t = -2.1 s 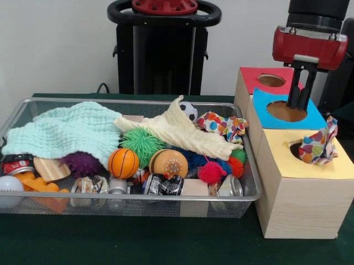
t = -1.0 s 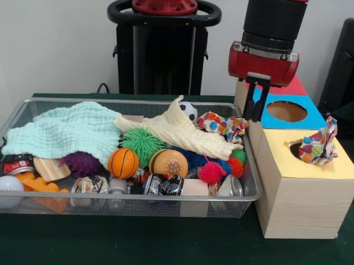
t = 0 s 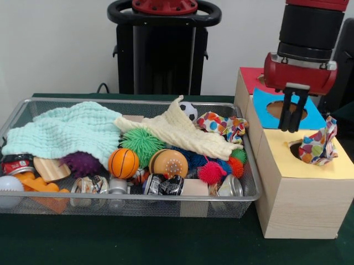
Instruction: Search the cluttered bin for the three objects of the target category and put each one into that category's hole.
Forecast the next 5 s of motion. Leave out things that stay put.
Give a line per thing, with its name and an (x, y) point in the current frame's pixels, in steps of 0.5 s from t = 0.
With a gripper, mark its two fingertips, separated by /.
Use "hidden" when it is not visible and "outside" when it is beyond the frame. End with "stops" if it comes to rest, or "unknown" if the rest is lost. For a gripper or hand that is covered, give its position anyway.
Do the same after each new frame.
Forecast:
crumpled polka-dot paper: (320, 145) (320, 145) (320, 145) (321, 147) (321, 148) (322, 148) (322, 149) (321, 149) (319, 150) (317, 152) (317, 155)
gripper: (283, 129)/(283, 129) (301, 129)/(301, 129) (316, 127)/(316, 127) (314, 132)/(314, 132) (311, 140)/(311, 140) (313, 146)/(313, 146) (314, 148)/(314, 148) (313, 149)/(313, 149) (307, 152)/(307, 152) (303, 155)/(303, 155) (303, 162)/(303, 162)

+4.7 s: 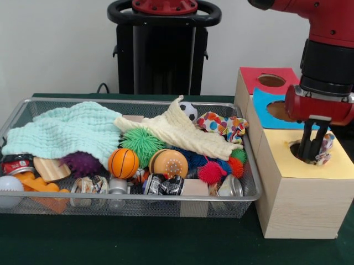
crumpled polka-dot paper: (317, 153) (316, 156) (316, 158) (315, 159) (315, 158) (315, 157) (313, 157) stops
gripper: (303, 157)/(303, 157) (304, 164)/(304, 164) (300, 170)/(300, 170) (298, 171)/(298, 171) (301, 169)/(301, 169) (306, 162)/(306, 162) (315, 154)/(315, 154) (316, 143)/(316, 143) (312, 135)/(312, 135) (314, 135)/(314, 135) (319, 136)/(319, 136)

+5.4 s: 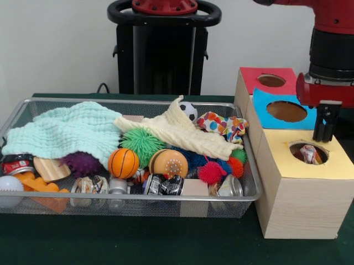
crumpled polka-dot paper: (310, 156) (310, 156) (310, 156) (310, 156) (308, 158) (308, 158) (310, 159) (309, 165) hidden hidden hidden
gripper: (317, 140)/(317, 140) (317, 142)/(317, 142) (318, 144)/(318, 144) (317, 145)/(317, 145) (302, 149)/(302, 149) (301, 149)/(301, 149) (304, 153)/(304, 153) (303, 162)/(303, 162) (299, 175)/(299, 175) (301, 185)/(301, 185) (300, 185)/(300, 185)

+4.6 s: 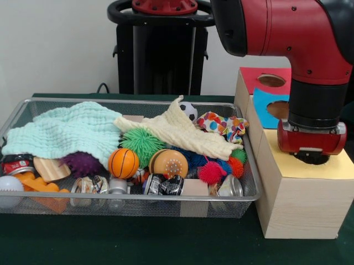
gripper: (301, 185)/(301, 185) (300, 184)/(300, 184) (302, 174)/(302, 174) (310, 160)/(310, 160) (310, 149)/(310, 149) (283, 133)/(283, 133) (247, 126)/(247, 126) (240, 125)/(240, 125) (241, 119)/(241, 119) (234, 107)/(234, 107) (239, 99)/(239, 99)

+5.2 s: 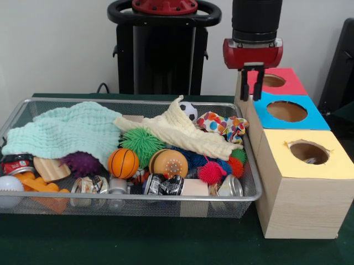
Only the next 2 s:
gripper: (249, 99)/(247, 99) (255, 101)/(234, 103) (217, 107)/(195, 108) (220, 107)/(198, 109) (257, 112)/(237, 115)

